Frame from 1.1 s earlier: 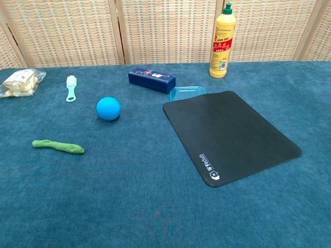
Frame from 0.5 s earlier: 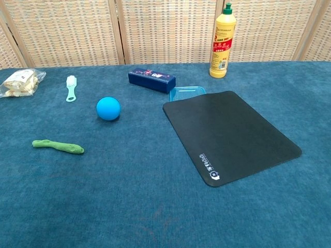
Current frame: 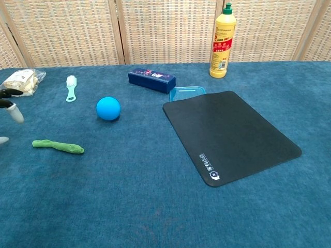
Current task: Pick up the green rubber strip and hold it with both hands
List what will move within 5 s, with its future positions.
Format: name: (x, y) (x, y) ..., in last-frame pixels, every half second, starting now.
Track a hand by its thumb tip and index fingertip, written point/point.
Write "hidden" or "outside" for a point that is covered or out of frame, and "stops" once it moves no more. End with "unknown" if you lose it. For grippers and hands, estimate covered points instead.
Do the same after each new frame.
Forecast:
green rubber strip: (58, 146) (58, 146) (58, 146) (59, 146) (59, 146) (59, 145) (61, 144) (72, 122) (116, 89) (167, 65) (197, 67)
left robot hand: (8, 139)/(21, 122) (25, 145)/(35, 133) (34, 147)/(42, 137) (40, 149)/(45, 140) (42, 148)/(45, 140) (43, 146)/(45, 139) (43, 143)/(45, 137) (51, 121)/(54, 115) (92, 94)/(93, 87) (142, 75)/(141, 67) (172, 74)/(171, 67)
right robot hand: outside outside outside outside outside outside outside outside outside (312, 88)/(293, 50) (264, 85)/(241, 48)

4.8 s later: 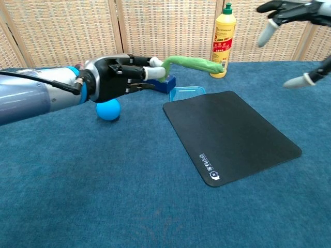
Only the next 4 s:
green rubber strip: (190, 64) (207, 72) (207, 72) (208, 70) (209, 65) (209, 65) (210, 63) (215, 59) (216, 54)
left robot hand: (165, 72)/(163, 65) (183, 77)/(182, 71) (187, 79)/(185, 73) (190, 82)/(188, 75) (192, 83)/(189, 76) (192, 83)/(190, 76) (191, 83)/(188, 76) (188, 84)/(186, 78) (169, 78)/(170, 74)
right robot hand: (284, 85)/(260, 46) (232, 86)/(213, 50) (228, 86)/(209, 53) (222, 79)/(207, 53) (217, 70)/(206, 54) (214, 70)/(207, 60) (215, 66)/(209, 59) (218, 63)/(214, 56) (226, 52)/(222, 45)

